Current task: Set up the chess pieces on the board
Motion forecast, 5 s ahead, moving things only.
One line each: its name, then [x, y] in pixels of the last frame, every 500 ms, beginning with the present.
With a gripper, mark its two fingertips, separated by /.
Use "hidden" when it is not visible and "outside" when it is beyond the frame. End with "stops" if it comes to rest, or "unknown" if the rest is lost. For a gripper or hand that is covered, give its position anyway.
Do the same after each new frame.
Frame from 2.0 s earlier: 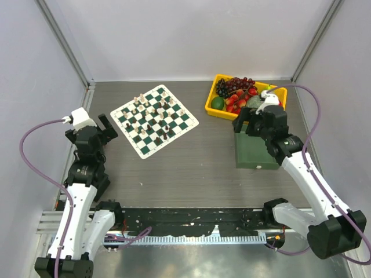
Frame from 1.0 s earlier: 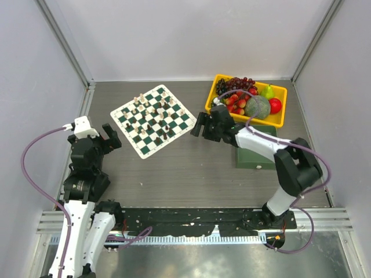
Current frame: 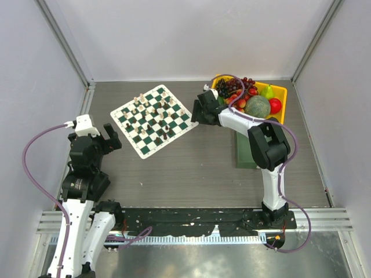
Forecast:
green and white chessboard mat: [154, 121] [154, 121] [154, 121] [155, 121] [155, 122] [157, 123] [161, 125] stops
cream chess piece: [125, 114] [125, 114] [125, 114] [126, 114] [127, 113] [130, 112] [134, 112] [137, 112] stops
left gripper: [107, 125]/[70, 136] [108, 125]/[71, 136] [108, 125]/[72, 136] [109, 125]/[72, 136] [109, 125]/[73, 136] [111, 125]/[76, 136] [119, 133]/[97, 141] [128, 139]/[120, 148] [140, 151]/[132, 158] [140, 151]/[135, 157] [141, 150]/[135, 155]
right gripper: [193, 121]/[201, 123] [192, 120]/[198, 122] [192, 120]/[197, 122] [193, 122]/[197, 123] [194, 125]/[198, 126] [196, 128]/[199, 130] [200, 134]/[202, 135] [202, 137]/[205, 138] stops

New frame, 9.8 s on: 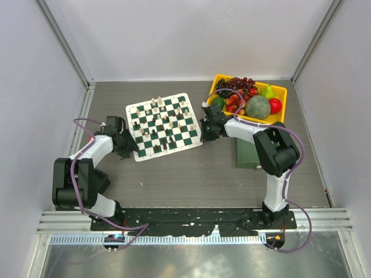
green and white chessboard mat: [164, 127] [164, 127] [164, 127] [166, 131] [169, 136] [173, 141] [178, 147] [182, 151] [184, 152] stops
cream chess piece: [138, 112] [138, 112] [138, 112] [140, 116] [142, 120] [146, 125] [151, 129] [156, 133] stops
left gripper: [139, 149]/[130, 157] [140, 151]/[134, 157] [140, 153]/[138, 156] [141, 157]/[140, 160] [143, 163]/[142, 166] [146, 168]/[144, 171] [150, 174]/[148, 177] [152, 177]/[150, 181] [155, 178]/[150, 182] [158, 178]/[147, 185] [138, 156]/[123, 171]
right gripper: [201, 140]/[203, 141] [201, 140]/[203, 141] [201, 140]/[203, 141] [203, 145]/[206, 145] [207, 150]/[210, 151] [211, 158]/[214, 159] [216, 166]/[219, 167] [219, 172]/[222, 174] [221, 175]/[225, 176] [223, 172]/[231, 173] [216, 152]/[226, 153]

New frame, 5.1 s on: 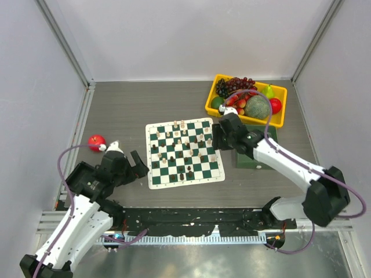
left gripper: [134, 152]/[119, 168] [130, 142]/[103, 150] [128, 146]/[95, 153] [127, 147]/[93, 155] [125, 147]/[91, 156] [124, 148]/[89, 157] [121, 149]/[87, 159] [121, 148]/[87, 159] [121, 148]/[86, 159] stops
right gripper: [214, 148]/[225, 149] [209, 136]/[219, 136] [205, 123]/[215, 124] [200, 122]/[210, 122] [179, 137]/[189, 135] [166, 143]/[178, 140] [163, 145]/[175, 141] [191, 134]/[203, 133] [195, 131]/[207, 131] [173, 139]/[184, 136] [162, 134]/[172, 131]

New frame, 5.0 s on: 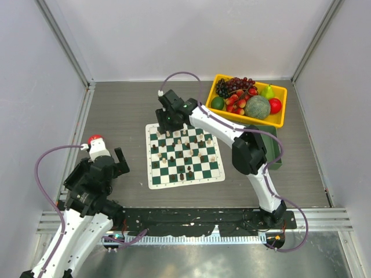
left gripper: [118, 149]/[84, 160] [117, 149]/[84, 160] [117, 149]/[83, 160] [117, 149]/[83, 160] [118, 148]/[84, 160] [126, 140]/[93, 150] [132, 150]/[115, 166] [141, 167]/[134, 182] [151, 180]/[145, 185] [153, 181]/[150, 185] [155, 186]/[152, 189]
right gripper: [162, 133]/[172, 131] [154, 129]/[164, 127] [153, 131]/[162, 128] [153, 133]/[162, 130] [152, 132]/[162, 129] [190, 124]/[200, 124] [213, 148]/[223, 149] [220, 169]/[228, 170] [220, 173]/[225, 174] [221, 173]/[224, 174] [223, 175]/[226, 177]

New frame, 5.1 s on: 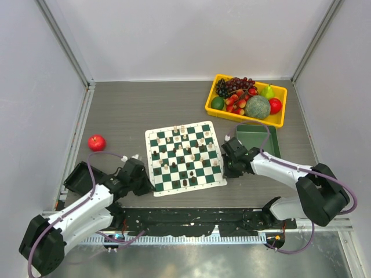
green and white chessboard mat: [185, 159] [187, 163] [187, 166] [188, 168] stops
cream chess piece: [158, 140] [159, 143] [161, 145] [161, 147] [162, 148] [162, 148] [162, 148] [162, 148] [162, 147] [166, 144] [172, 138]
left gripper: [155, 188]/[153, 191] [155, 193]/[152, 195] [155, 195]/[152, 198] [153, 196]/[147, 200] [145, 184]/[130, 192] [127, 154]/[99, 166] [125, 149]/[93, 160] stops
right gripper: [224, 177]/[227, 178] [224, 183]/[227, 184] [224, 189]/[227, 190] [223, 184]/[229, 185] [206, 167]/[215, 166] [169, 149]/[178, 146] [157, 143]/[166, 140] [158, 146]/[165, 144] [160, 146]/[165, 145] [164, 142]/[168, 141] [170, 137]/[174, 136]

